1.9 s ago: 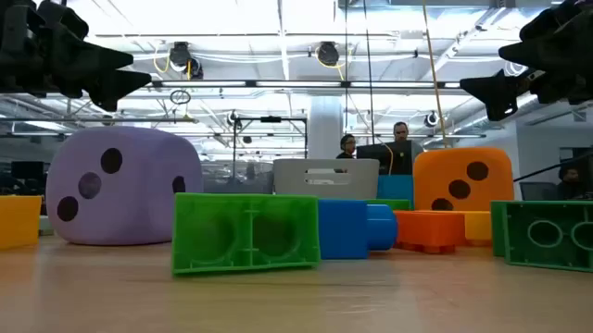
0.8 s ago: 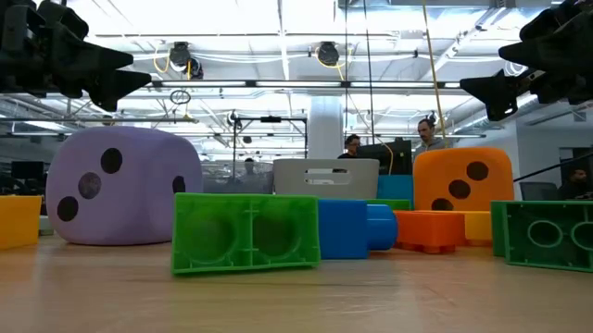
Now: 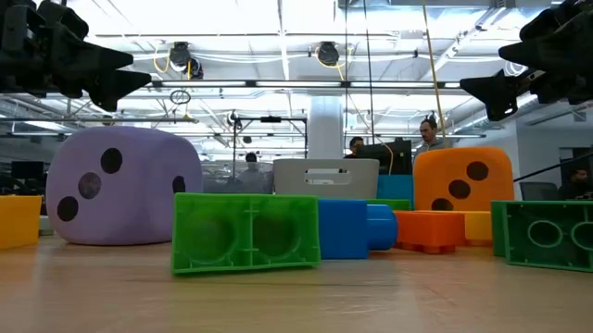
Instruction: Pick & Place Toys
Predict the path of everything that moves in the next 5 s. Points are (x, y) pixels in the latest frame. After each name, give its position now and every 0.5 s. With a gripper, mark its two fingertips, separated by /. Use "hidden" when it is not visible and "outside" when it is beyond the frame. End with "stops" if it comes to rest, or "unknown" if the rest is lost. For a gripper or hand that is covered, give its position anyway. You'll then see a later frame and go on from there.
robot's right gripper: (497, 78)/(467, 101) (497, 78)/(467, 101) (497, 78)/(467, 101) (497, 78)/(467, 101) (497, 78)/(467, 101) (497, 78)/(467, 101) (494, 79)/(466, 101) (476, 58)/(460, 96) (471, 28)/(456, 69) (473, 47)/(451, 95) (473, 112)/(462, 147)

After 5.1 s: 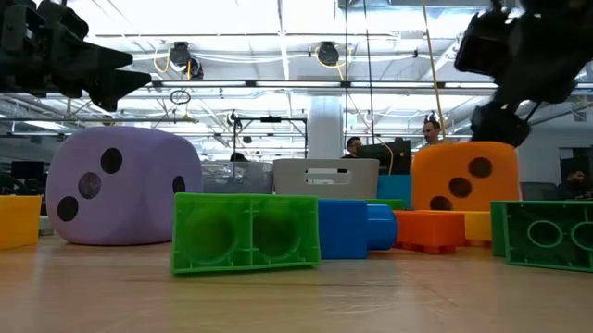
orange foam die: (465, 189) (465, 190) (461, 188) (456, 187) (456, 166) (412, 75) (420, 106) (427, 138) (418, 155) (408, 173) (403, 184)
robot's right gripper: (490, 95)/(473, 138) (480, 64)/(461, 109) (460, 133)/(453, 166) (459, 147)/(453, 172) (455, 113)/(448, 136) (432, 45)/(427, 66) (446, 109)/(452, 109) (439, 112)/(442, 109) (444, 142)/(445, 135) (421, 154)/(418, 145) (414, 167)/(408, 156)

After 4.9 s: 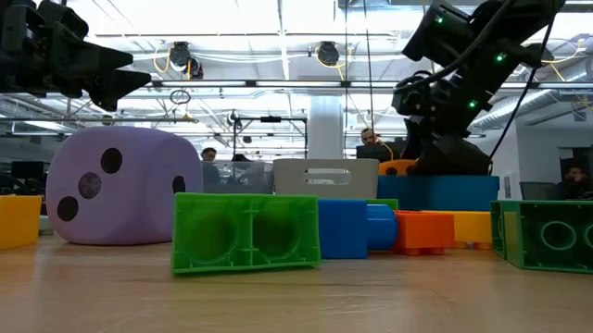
robot's right gripper: (414, 166)/(409, 155) (414, 169)/(406, 154) (404, 162)/(395, 146) (406, 108)/(406, 100) (479, 130)/(471, 129) (493, 173)/(483, 170) (477, 170)/(477, 170) (473, 170)/(473, 169) (472, 169)/(467, 167) (450, 155)/(442, 151) (444, 117)/(427, 119)

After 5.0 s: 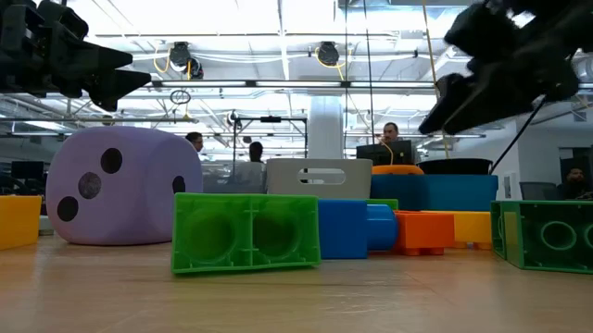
robot's left gripper: (150, 78)/(132, 59) (150, 78)/(132, 59) (150, 78)/(132, 59) (150, 78)/(132, 59) (150, 78)/(132, 59) (150, 65)/(132, 32) (136, 104)/(130, 57) (97, 147)/(108, 93) (136, 77)/(120, 2) (229, 28)/outside (255, 67)/(256, 9)
robot's right gripper: (444, 117)/(427, 119) (528, 17)/(476, 46) outside/(424, 10) outside/(485, 13) outside/(485, 23) (503, 10)/(465, 44) (497, 22)/(462, 53) stops

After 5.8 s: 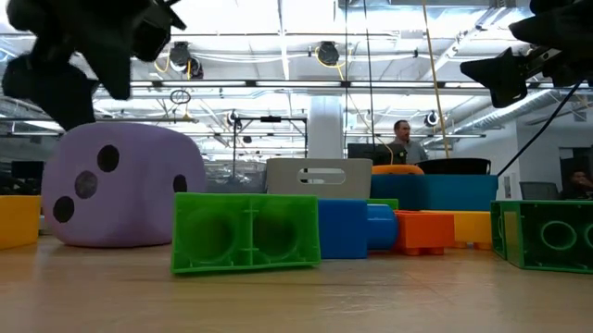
purple foam die: (124, 185) (147, 185) (164, 185) (179, 175) (210, 142) (228, 143) (230, 142) (229, 141) (216, 134) (208, 92) (231, 113)
robot's left gripper: (96, 148)/(129, 107) (116, 175)/(146, 141) (126, 169)/(136, 157) (148, 144)/(154, 135) (190, 93)/(192, 88) (207, 95)/(209, 91) (211, 92)/(213, 88) (213, 90)/(215, 85) (223, 82)/(225, 77) (242, 57)/(244, 52) (259, 39)/(260, 33)
robot's right gripper: (499, 26)/(463, 59) (499, 26)/(464, 59) (499, 26)/(464, 59) (499, 26)/(464, 59) (499, 26)/(464, 59) (460, 63)/(436, 86) (385, 129)/(370, 135) (309, 128)/(300, 135) (264, 125)/(267, 123) (266, 113)/(266, 109) (284, 116)/(281, 112)

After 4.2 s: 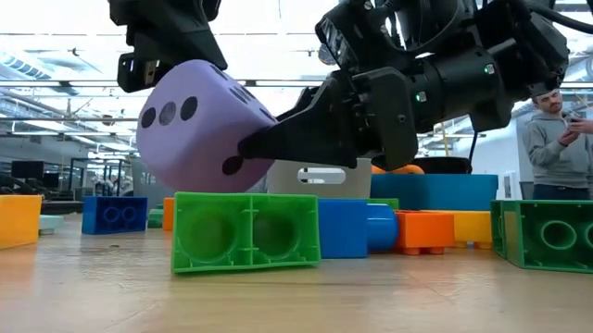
purple foam die: (208, 130) (208, 67) (246, 143) (258, 152) (254, 166) (257, 167) (258, 167) (259, 167) (266, 166) (271, 163) (265, 160)
light green toy block: (246, 233) (246, 233) (246, 233) (245, 233) (244, 233) (244, 233) (244, 233) (244, 233) (243, 236) (238, 237) (234, 238)
orange toy block: (423, 232) (423, 232) (423, 232) (423, 232) (423, 232) (423, 232) (423, 232) (423, 232) (432, 233) (449, 234) (458, 234)
robot's left gripper: (224, 81)/(226, 76) (261, 28)/(263, 22) (253, 63)/(255, 58) (266, 24)/(268, 18) (271, 8)/(273, 3) stops
robot's right gripper: (265, 122)/(266, 120) (268, 104)/(268, 102) (308, 165)/(300, 156) (323, 186)/(314, 175) (353, 154)/(336, 134) (323, 68)/(295, 68) (300, 119)/(270, 117) (310, 152)/(294, 151) (333, 167)/(309, 163) (354, 140)/(322, 124) (327, 76)/(302, 72)

